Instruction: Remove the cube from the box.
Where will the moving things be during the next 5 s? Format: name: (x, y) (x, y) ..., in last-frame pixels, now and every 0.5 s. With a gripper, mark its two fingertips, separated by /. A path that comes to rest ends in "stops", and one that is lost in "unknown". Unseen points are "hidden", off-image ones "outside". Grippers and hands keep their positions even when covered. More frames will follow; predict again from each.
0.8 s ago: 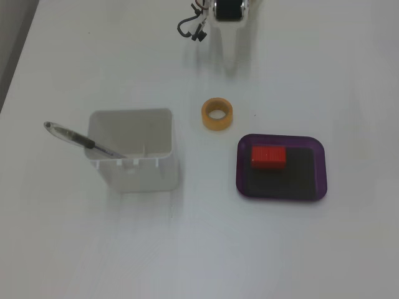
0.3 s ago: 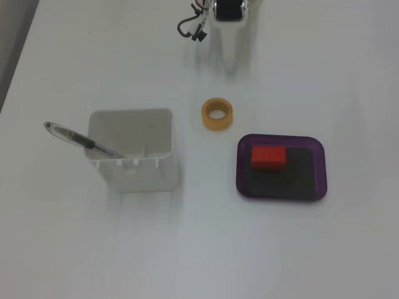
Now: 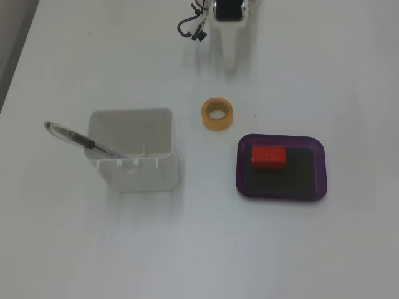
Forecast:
red block: (269, 158) (269, 158) (269, 158) (269, 158) (269, 158) (269, 158) (269, 158) (275, 143) (283, 125) (274, 106) (240, 86)
gripper: (227, 64)/(227, 64) (227, 64)/(227, 64) (227, 64)/(227, 64) (227, 56)/(227, 56) (263, 86)/(267, 97) (273, 141)/(279, 161) (254, 148)/(257, 169) (256, 151)/(257, 157) (271, 146)/(272, 151) (269, 91)/(271, 95) (217, 77)/(217, 80)

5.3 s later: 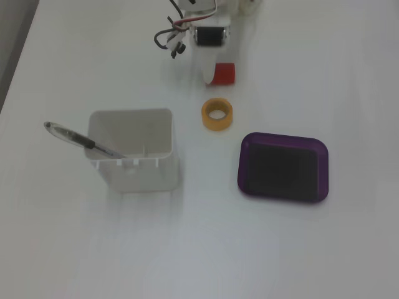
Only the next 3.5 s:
red block: (220, 73) (219, 80) (257, 75) (244, 83) (239, 87) stops
gripper: (206, 70)/(206, 73) (207, 76)/(207, 79) (245, 73)/(246, 76) (232, 78)/(232, 82) (221, 65)/(218, 77) (218, 50)/(216, 51) (219, 64)/(218, 69) (219, 64)/(219, 64)

